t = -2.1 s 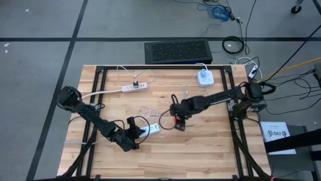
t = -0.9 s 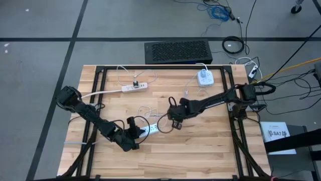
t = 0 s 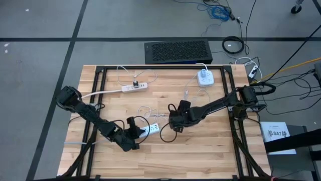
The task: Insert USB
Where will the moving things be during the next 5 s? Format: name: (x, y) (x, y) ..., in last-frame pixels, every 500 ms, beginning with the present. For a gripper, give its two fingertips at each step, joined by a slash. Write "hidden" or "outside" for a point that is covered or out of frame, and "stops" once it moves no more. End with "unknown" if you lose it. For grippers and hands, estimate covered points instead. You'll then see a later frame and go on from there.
white power strip with grey cord: (147, 131) (147, 131) (147, 131) (147, 131) (148, 132) (153, 135) stops
red USB charger: hidden hidden hidden hidden hidden hidden hidden (159, 126) (157, 132) stops
white USB cable: (149, 114) (149, 114) (149, 114) (149, 114) (151, 114) (155, 116) stops
robot's left gripper: (145, 131)/(145, 131) (145, 131)/(145, 131) (145, 131)/(145, 131) (145, 131)/(145, 131) (145, 131)/(145, 131) (150, 136)/(150, 136) stops
robot's right gripper: (175, 117)/(177, 110) (176, 112)/(179, 105) (176, 113)/(179, 106) (176, 113)/(179, 106) (176, 114)/(179, 107) (176, 114)/(177, 110) (174, 114)/(175, 110) (156, 130)/(156, 126) (155, 134)/(155, 130) (154, 134)/(154, 131) (157, 136)/(157, 133)

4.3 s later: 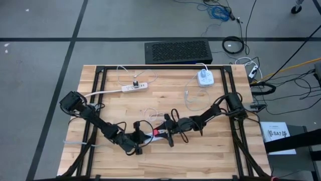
white power strip with grey cord: (152, 136) (153, 136) (153, 136) (153, 136) (153, 136) (153, 136) (153, 136) (152, 137) (150, 141) (148, 146) (144, 148)
red USB charger: (155, 132) (157, 133) (159, 133) (160, 134) (160, 133) (159, 133) (159, 134) (158, 135) (156, 139) (153, 144) (149, 147)
robot's left gripper: (150, 138)/(150, 138) (150, 138)/(150, 138) (150, 138)/(150, 138) (150, 138)/(150, 138) (150, 137)/(150, 138) (150, 137)/(150, 137) (150, 137)/(150, 137) (150, 137)/(150, 137) (150, 137)/(150, 137) (145, 147)/(145, 147) (140, 149)/(140, 149)
robot's right gripper: (154, 135)/(154, 131) (156, 136)/(155, 132) (158, 137)/(158, 133) (162, 136)/(162, 132) (162, 136)/(162, 132) (165, 130)/(165, 129) (165, 129)/(165, 129) (158, 134)/(158, 134) (159, 133)/(159, 133) (164, 125)/(164, 124) (148, 123)/(148, 120)

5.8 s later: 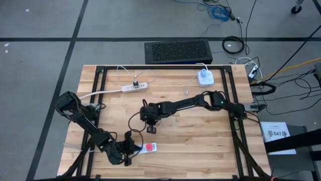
white power strip with grey cord: (144, 148) (144, 146) (144, 144) (146, 140) (147, 137) stops
red USB charger: (149, 147) (149, 145) (149, 142) (151, 138) (152, 135) stops
white USB cable: (160, 120) (154, 124) (149, 127) (149, 124) (150, 122) (151, 121) (150, 121) (150, 121) (150, 121) (152, 121) (156, 122)
robot's left gripper: (140, 149)/(140, 149) (140, 146)/(140, 146) (141, 144)/(141, 144) (144, 138)/(144, 138) stops
robot's right gripper: (147, 122)/(147, 121) (142, 130)/(142, 130) (142, 131)/(142, 131) (145, 134)/(145, 134) (146, 133)/(146, 133) (150, 131)/(150, 131) (148, 133)/(148, 133) (148, 134)/(148, 134) (150, 134)/(150, 134) (151, 134)/(151, 134) (154, 136)/(154, 135)

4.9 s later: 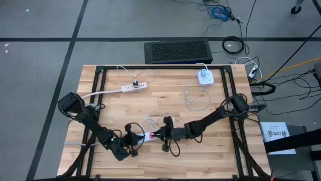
white USB cable: (152, 120) (168, 124) (175, 124) (175, 124) (175, 123) (171, 124) (164, 126) (157, 127) (153, 126) stops
robot's right gripper: (152, 135)/(152, 134) (175, 137)/(175, 137) (177, 143)/(178, 137) (178, 143)/(178, 137) (175, 142)/(175, 136) (176, 139)/(176, 138) (169, 140)/(169, 140) (151, 135)/(151, 135) (148, 134)/(148, 134) stops

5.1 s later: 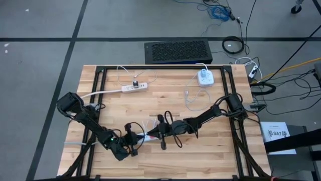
robot's left gripper: (144, 137)/(144, 137) (144, 137)/(144, 137) (144, 137)/(144, 137) (144, 136)/(144, 136) (144, 136)/(144, 136) (145, 137)/(145, 137) (149, 134)/(150, 137) (153, 131)/(153, 136) stops

